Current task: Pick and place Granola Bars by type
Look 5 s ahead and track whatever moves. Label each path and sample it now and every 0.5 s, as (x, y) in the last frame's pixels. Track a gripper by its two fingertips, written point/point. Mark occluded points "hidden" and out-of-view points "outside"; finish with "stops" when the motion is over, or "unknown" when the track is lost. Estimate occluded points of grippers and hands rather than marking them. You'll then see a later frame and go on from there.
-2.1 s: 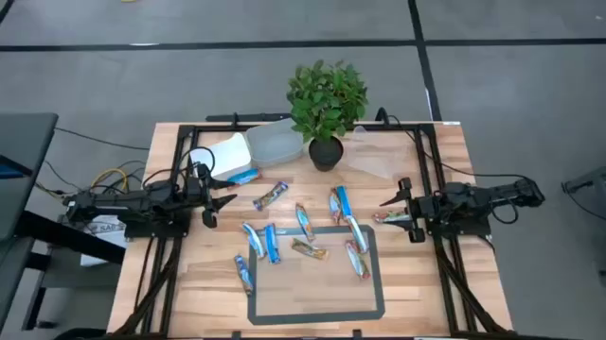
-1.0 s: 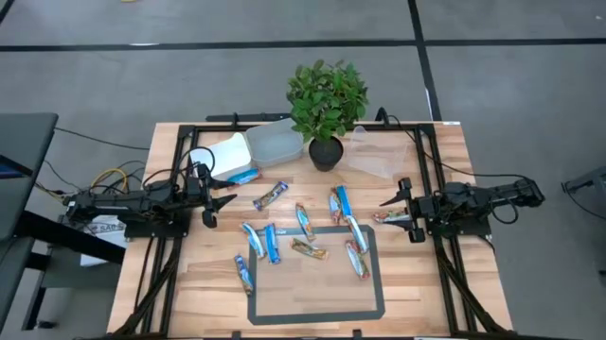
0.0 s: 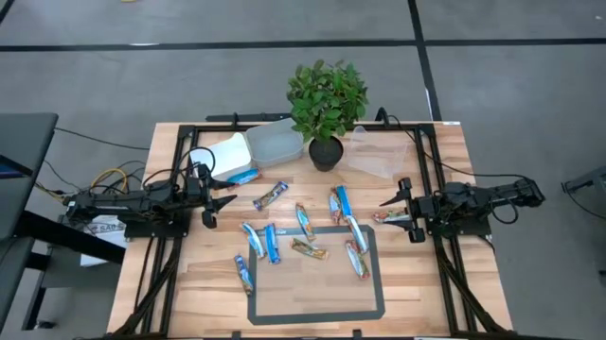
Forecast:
light blue granola bar: (241, 178) (241, 178) (241, 178) (241, 178) (241, 178) (240, 179) (239, 179) (245, 183) (266, 190) (268, 166) (268, 148)
robot's left gripper: (236, 186)/(238, 196) (240, 189)/(242, 198) (246, 183)/(249, 191) (247, 181)/(250, 189) (237, 176)/(240, 184) (231, 176)/(235, 184) (232, 180)/(235, 186) (241, 186)/(241, 187) (260, 191)/(260, 193) (266, 170)/(267, 173) (262, 147)/(263, 150)

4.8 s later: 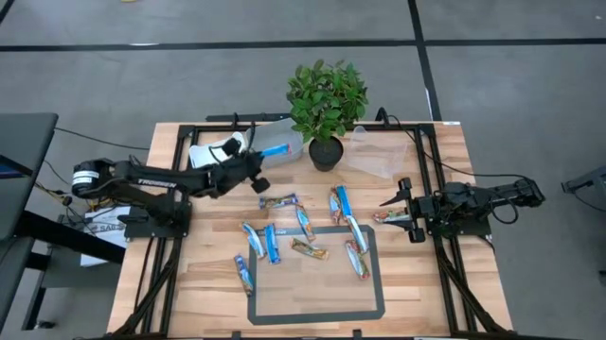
robot's left gripper: (263, 152)/(264, 155) (262, 141)/(263, 143) (267, 134)/(271, 140) (279, 157)/(282, 164) (279, 200)/(279, 208) (276, 197)/(277, 204) (278, 196)/(279, 209) (275, 195)/(276, 208) (275, 194)/(276, 206) (276, 204)/(276, 208) (280, 196)/(280, 198)

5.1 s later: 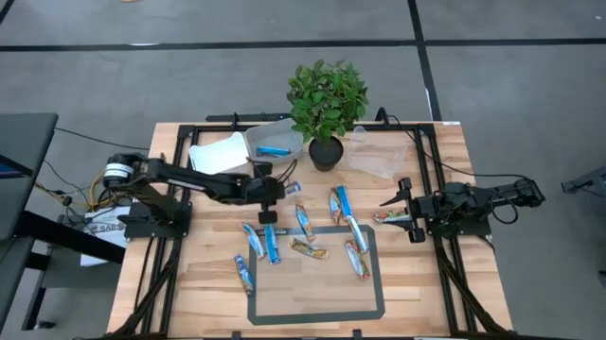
dark blue granola bar: (281, 192) (256, 165) (229, 156) hidden hidden hidden (223, 173) stops
robot's left gripper: (280, 191)/(280, 193) (253, 166)/(254, 168) (222, 157)/(223, 159) (215, 158)/(216, 160) (218, 157)/(223, 165) (238, 177)/(240, 186) (238, 222)/(234, 231) (236, 258)/(228, 264) (243, 267)/(235, 272) (248, 268)/(240, 272) (249, 269)/(249, 269)

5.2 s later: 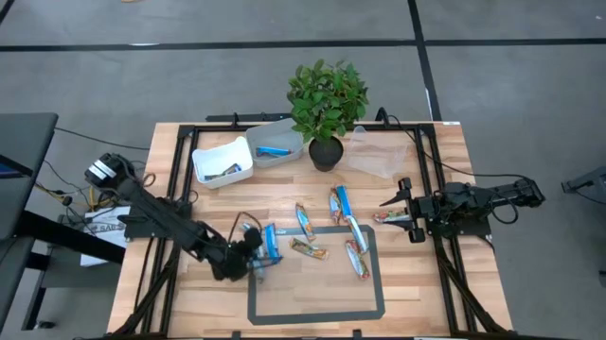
dark blue granola bar: (256, 262) (261, 182) (238, 152) (229, 157) stops
robot's left gripper: (257, 257)/(256, 257) (260, 180)/(260, 180) (234, 145)/(234, 146) (223, 156)/(223, 157) (220, 154)/(224, 160) (218, 151)/(223, 159) (245, 168)/(246, 178) (264, 212)/(258, 220) (270, 236)/(263, 241) (274, 240)/(266, 245) (278, 244)/(271, 249)

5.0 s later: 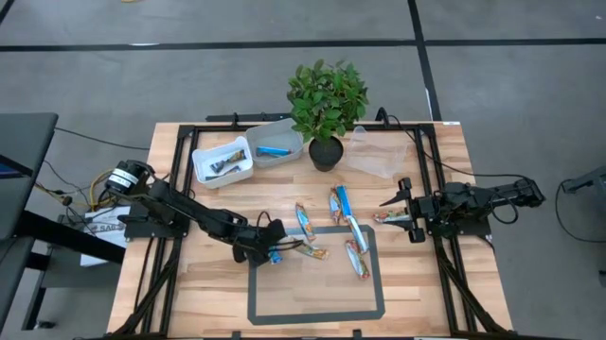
blue granola bar: (272, 244) (271, 241) (277, 199) (249, 151) hidden hidden hidden hidden (232, 163) stops
robot's left gripper: (278, 244)/(271, 249) (275, 247)/(275, 247) (284, 199)/(284, 199) (249, 146)/(250, 147) (228, 160)/(228, 161) (228, 156)/(230, 159) (235, 151)/(239, 160) (261, 176)/(260, 186) (259, 182)/(256, 190) (263, 183)/(260, 191) (289, 208)/(286, 216)

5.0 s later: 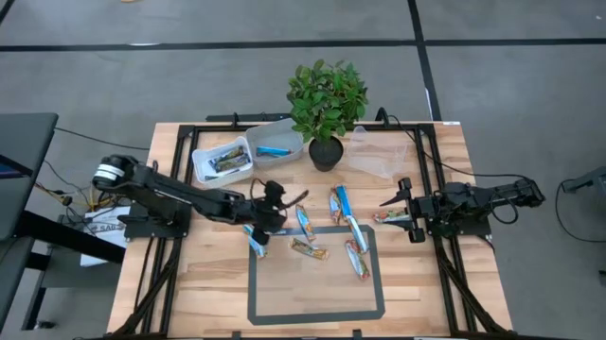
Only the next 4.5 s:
gold granola bar: (309, 249) (309, 249) (309, 249) (309, 249) (309, 249) (309, 249) (317, 238) (331, 218) (344, 201) (346, 192)
robot's left gripper: (289, 208)/(286, 216) (302, 231)/(298, 240) (300, 246)/(296, 255) (309, 246)/(306, 255) (307, 244)/(304, 252) (306, 246)/(305, 250) (316, 241)/(315, 242) (332, 216)/(332, 217) (343, 201)/(343, 202) (345, 191)/(345, 192)
robot's right gripper: (383, 222)/(380, 207) (383, 222)/(380, 207) (383, 222)/(380, 207) (383, 222)/(380, 207) (383, 222)/(380, 207) (383, 222)/(380, 207) (383, 222)/(380, 207) (388, 217)/(382, 205) (380, 197)/(379, 186) (370, 197)/(370, 185)

